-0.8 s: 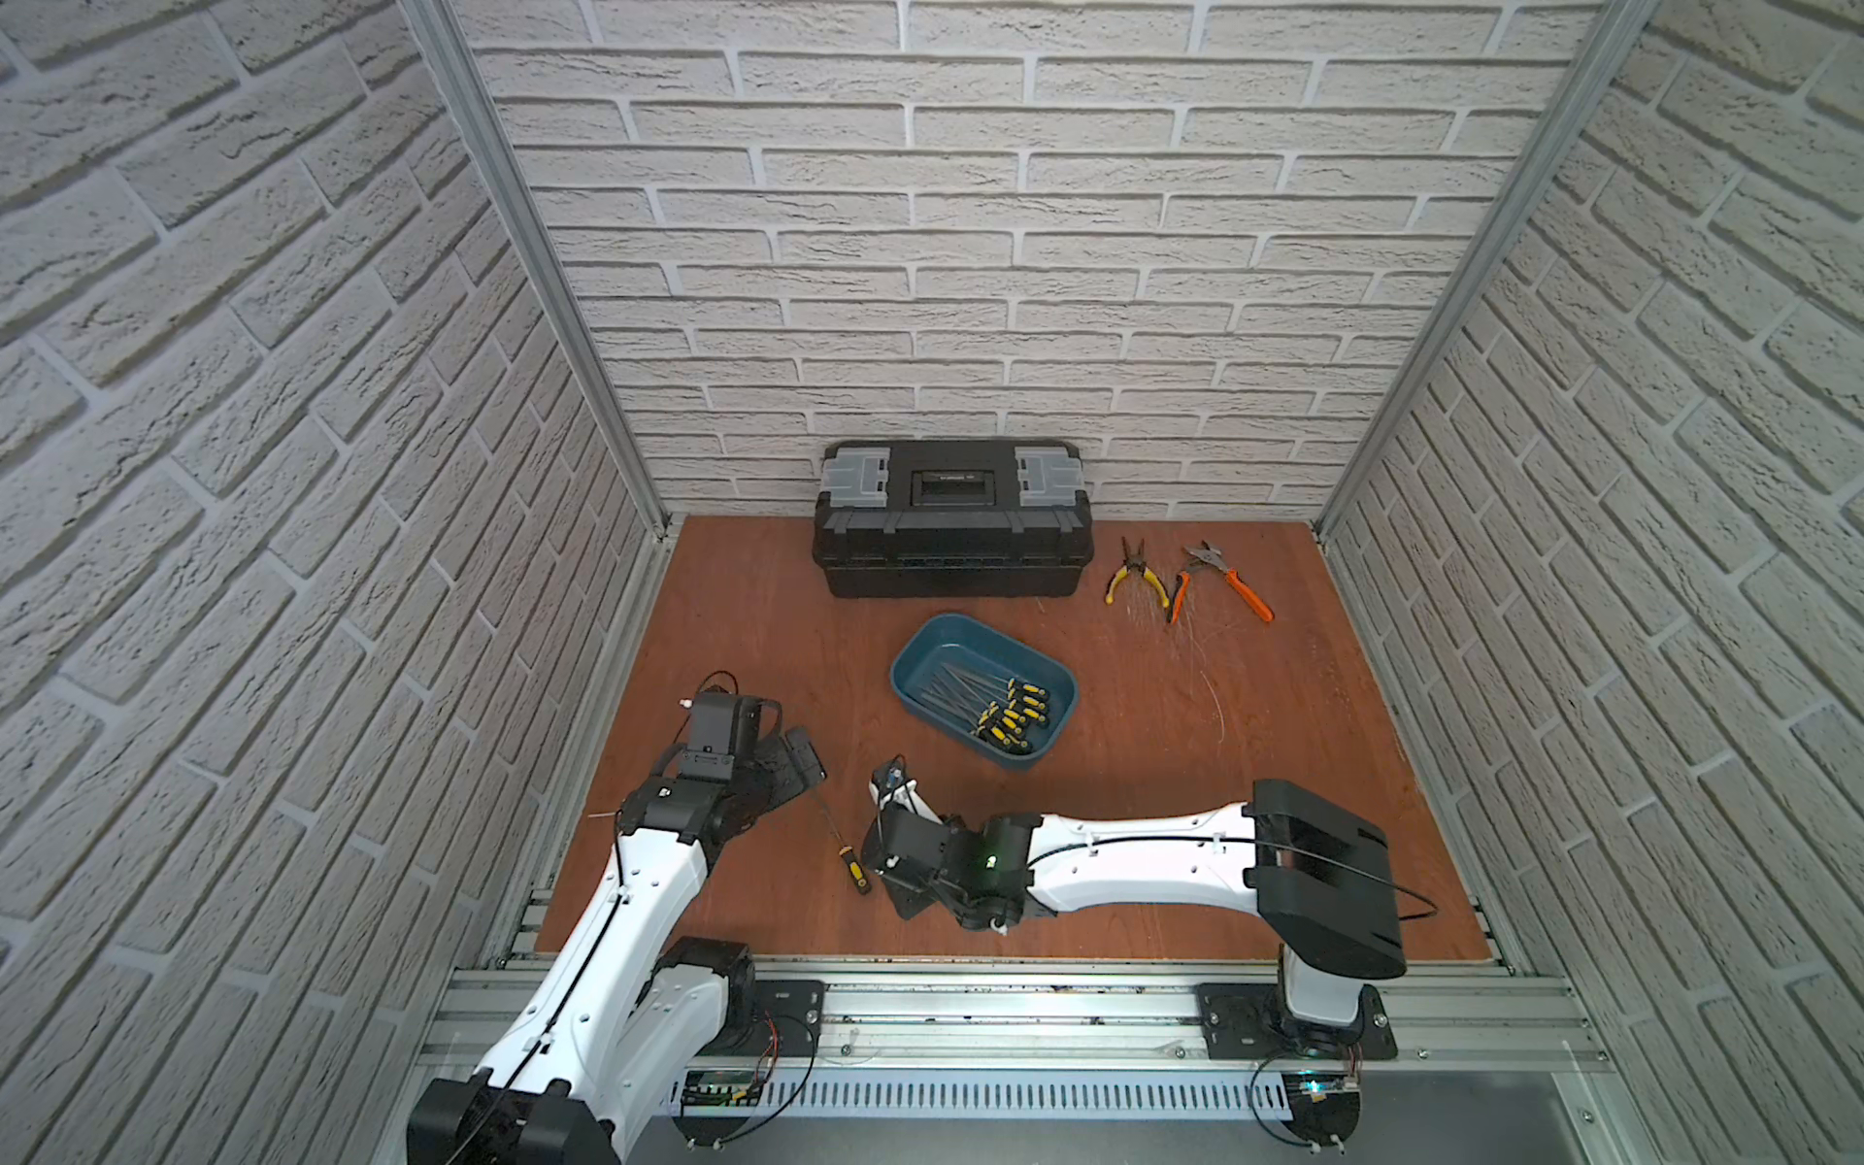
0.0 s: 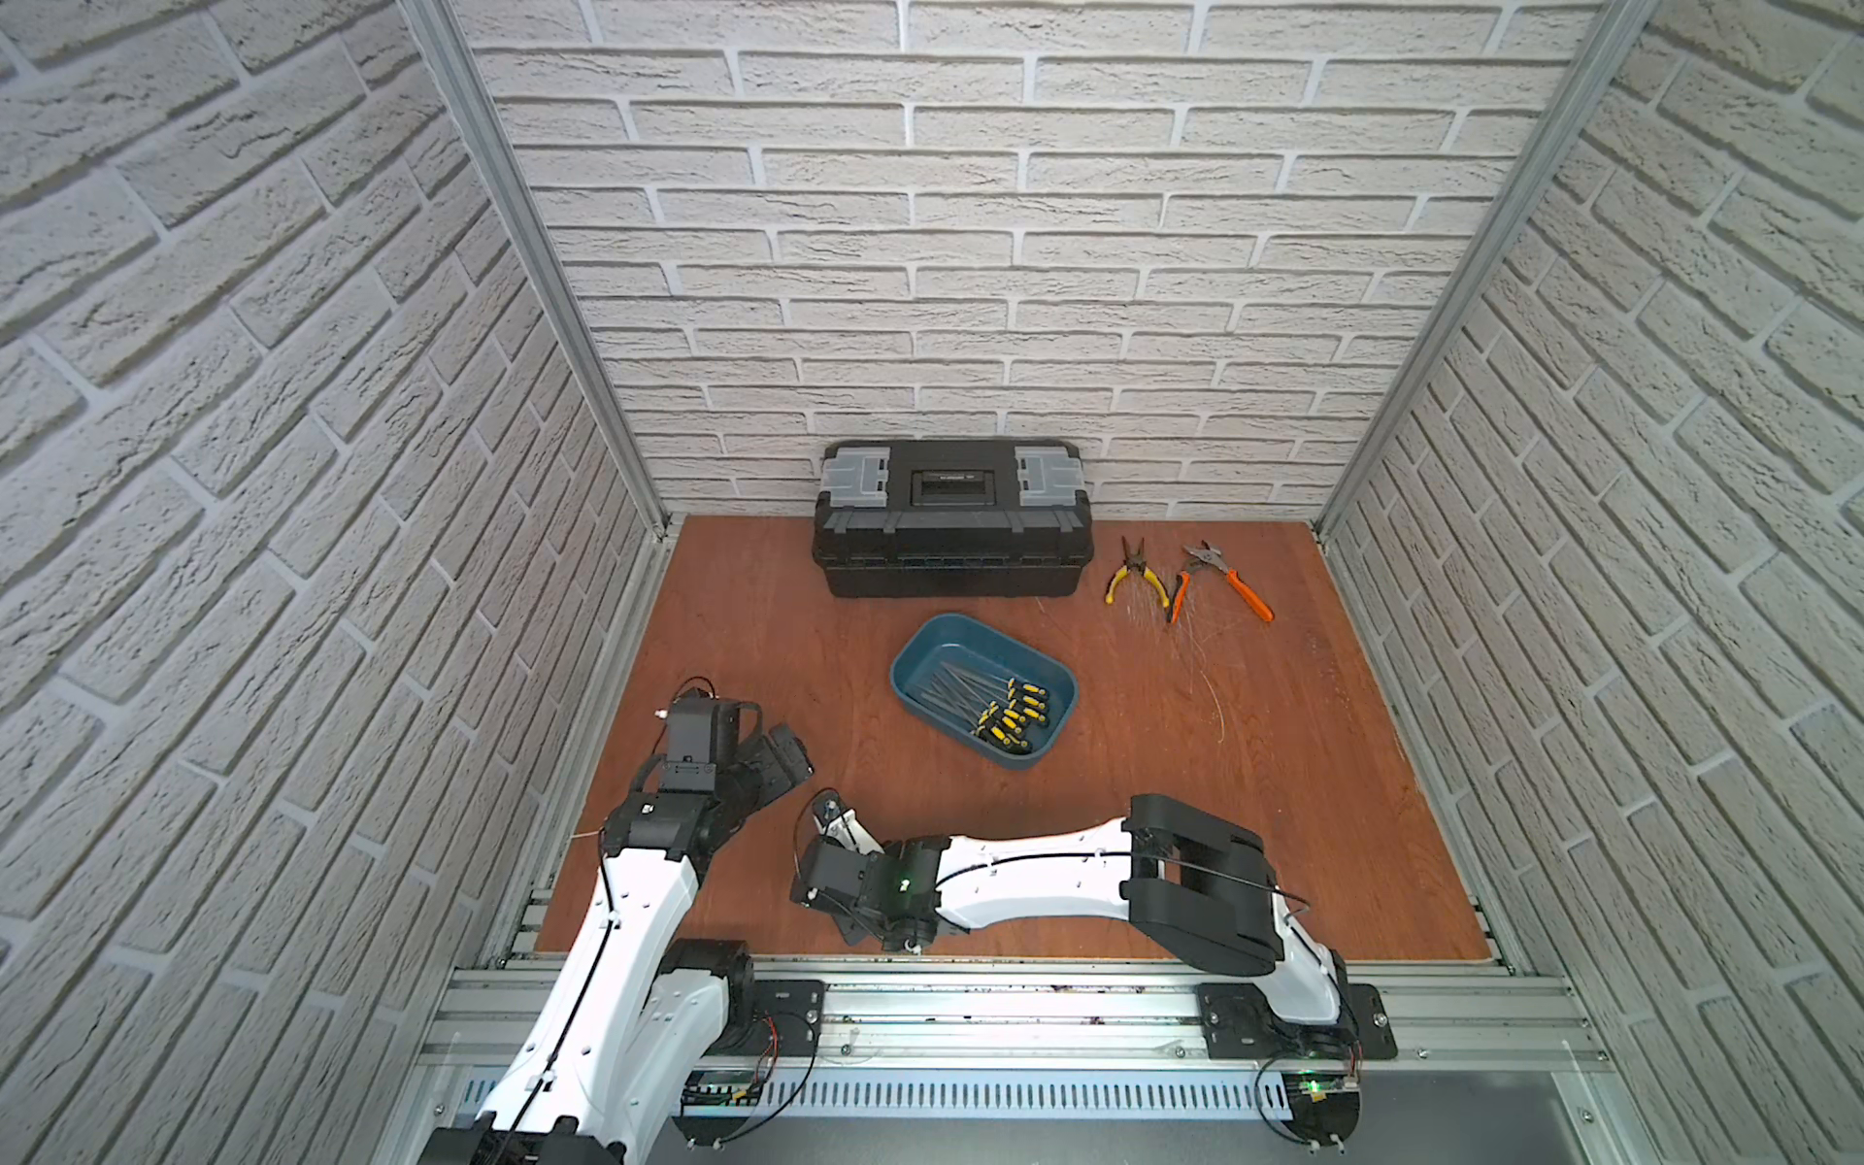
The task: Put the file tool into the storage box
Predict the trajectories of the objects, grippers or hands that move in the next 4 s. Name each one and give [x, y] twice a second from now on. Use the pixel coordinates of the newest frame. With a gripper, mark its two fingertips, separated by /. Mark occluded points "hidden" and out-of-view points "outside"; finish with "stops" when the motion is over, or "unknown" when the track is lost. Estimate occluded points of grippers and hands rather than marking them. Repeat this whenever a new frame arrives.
left gripper: [789, 728]/[810, 772] [792, 731]/[813, 775] [833, 702]/[845, 757] [848, 699]/[859, 754] [812, 689]/[819, 733] [786, 687]/[791, 728] stops
right gripper: [824, 877]/[859, 868] [839, 871]/[856, 865] [903, 786]/[914, 804] [982, 711]/[993, 722] [1019, 701]/[1034, 733] [1113, 698]/[1123, 740] [1181, 697]/[1185, 740] stops

